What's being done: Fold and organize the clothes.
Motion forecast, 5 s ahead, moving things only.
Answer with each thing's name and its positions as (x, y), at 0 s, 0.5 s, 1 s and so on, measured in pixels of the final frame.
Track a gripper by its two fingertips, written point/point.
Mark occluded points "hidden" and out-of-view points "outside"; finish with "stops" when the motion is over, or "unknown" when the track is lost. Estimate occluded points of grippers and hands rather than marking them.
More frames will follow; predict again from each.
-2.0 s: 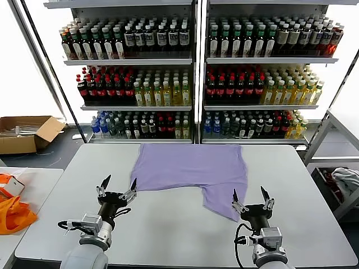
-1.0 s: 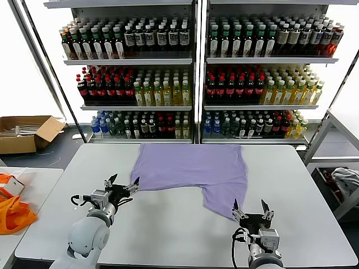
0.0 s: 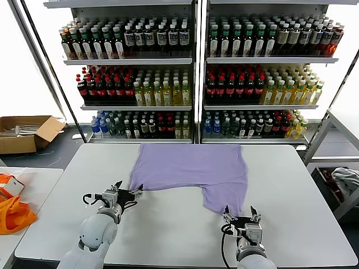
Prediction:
purple T-shirt: (194, 170) (194, 170) (193, 170) (192, 169) (190, 167) (189, 164) (188, 161) stops
robot's left gripper: (122, 182)/(141, 184) (123, 184)/(143, 187) (129, 188)/(141, 190) (136, 191)/(138, 191) (135, 188)/(136, 188) (131, 172)/(132, 172) (135, 155)/(137, 155) (140, 152)/(141, 152) (137, 152)/(144, 153) (128, 154)/(146, 155) (128, 156)/(146, 158)
robot's right gripper: (250, 207)/(227, 206) (247, 209)/(224, 209) (241, 213)/(227, 212) (235, 214)/(233, 214) (236, 204)/(234, 204) (240, 178)/(238, 178) (235, 154)/(233, 154) (228, 153)/(227, 153) (229, 149)/(219, 148) (242, 155)/(222, 152) (248, 164)/(228, 162)

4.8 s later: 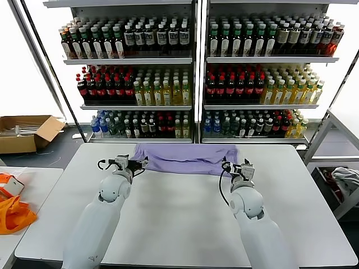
purple T-shirt: (187, 159) (187, 159) (187, 159) (188, 161) (189, 163) (191, 167) (195, 184) (198, 204) (199, 210) stops
robot's left gripper: (128, 155)/(146, 157) (128, 160)/(146, 161) (128, 161)/(144, 162) (136, 164)/(142, 165) (137, 166)/(138, 167) (136, 170)/(137, 170) (137, 199)/(138, 200) (134, 224)/(136, 224) (133, 232)/(136, 233) (125, 214)/(143, 217) (114, 179)/(139, 185)
robot's right gripper: (247, 162)/(227, 159) (250, 167)/(230, 165) (243, 173)/(230, 172) (238, 177)/(236, 177) (238, 179)/(237, 179) (245, 182)/(243, 182) (257, 211)/(255, 211) (263, 234)/(261, 234) (272, 242)/(261, 241) (289, 213)/(260, 210) (277, 167)/(251, 170)

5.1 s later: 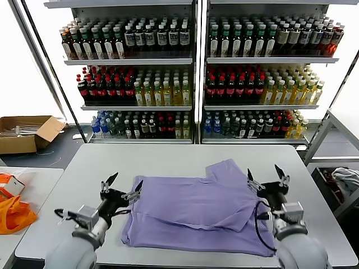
robot's left gripper: (118, 174)/(141, 181) (127, 160)/(147, 165) (134, 166)/(152, 171) (134, 171)/(152, 175) (134, 174)/(152, 178) (134, 177)/(152, 180) (140, 181)/(150, 182) (147, 181)/(148, 181) (142, 176)/(143, 176) (142, 173)/(143, 173) (140, 174)/(141, 174)
robot's right gripper: (270, 162)/(245, 167) (259, 150)/(239, 155) (255, 153)/(235, 156) (245, 158)/(227, 159) (242, 161)/(224, 161) (242, 164)/(224, 164) (239, 167)/(227, 167) (235, 166)/(233, 166) (236, 157)/(235, 157) (240, 158)/(238, 158) (243, 167)/(242, 167)

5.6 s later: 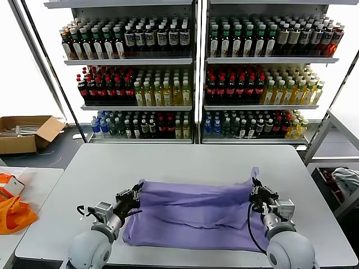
purple T-shirt: (198, 215) (198, 222) (199, 224) (199, 224) (199, 224) (199, 224) (196, 224) (184, 221) (116, 206) (111, 206) (121, 207)
robot's left gripper: (141, 183)/(142, 183) (140, 195)/(142, 195) (141, 204)/(142, 205) (139, 206)/(141, 206) (127, 203)/(142, 207) (121, 213)/(143, 215) (131, 217)/(142, 218) (127, 210)/(128, 211) (58, 183)/(59, 183) (67, 181)/(69, 181) (118, 189)/(119, 189)
robot's right gripper: (256, 180)/(254, 180) (255, 200)/(253, 200) (255, 212)/(253, 212) (258, 217)/(254, 217) (265, 206)/(246, 206) (267, 196)/(240, 197) (267, 194)/(240, 195) (266, 192)/(240, 193) (264, 189)/(238, 190) (263, 189)/(236, 190) (263, 194)/(236, 194)

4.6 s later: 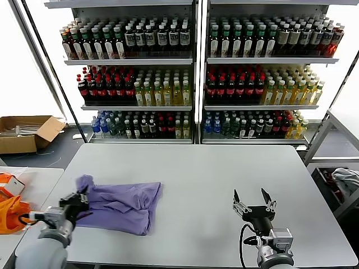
purple T-shirt: (114, 207) (122, 207) (124, 208) (124, 208) (124, 208) (124, 208) (124, 208) (124, 208) (124, 208) (126, 208) (123, 207)
robot's left gripper: (80, 184)/(81, 185) (124, 189)/(125, 189) (142, 192)/(144, 192) (149, 197)/(162, 199) (139, 187)/(160, 188) (101, 185)/(125, 187) (93, 186)/(115, 188) (92, 191)/(113, 190) (93, 197)/(113, 195) (99, 201)/(112, 199) (102, 200)/(103, 200)
robot's right gripper: (262, 190)/(236, 191) (263, 195)/(236, 195) (264, 198)/(237, 198) (262, 198)/(235, 198) (257, 196)/(231, 197) (251, 195)/(225, 196) (253, 193)/(228, 194) stops

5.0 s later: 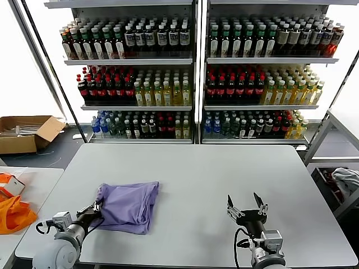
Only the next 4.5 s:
purple T-shirt: (123, 207) (77, 197) (93, 198) (109, 200) (128, 200) (139, 204) stops
robot's left gripper: (102, 200)/(103, 200) (58, 184)/(60, 183) (55, 171)/(57, 171) (124, 185)/(125, 185) (147, 186)/(149, 186) (152, 184)/(167, 185) (126, 181)/(148, 180) (115, 188)/(137, 186) (112, 192)/(134, 190) (111, 194)/(133, 191)
robot's right gripper: (255, 194)/(229, 196) (252, 192)/(227, 194) (254, 194)/(229, 195) (254, 199)/(229, 200) (252, 200)/(227, 201) (243, 200)/(219, 200) (212, 202)/(191, 199) (191, 205)/(171, 202) (183, 202)/(163, 200) (176, 203)/(164, 202)

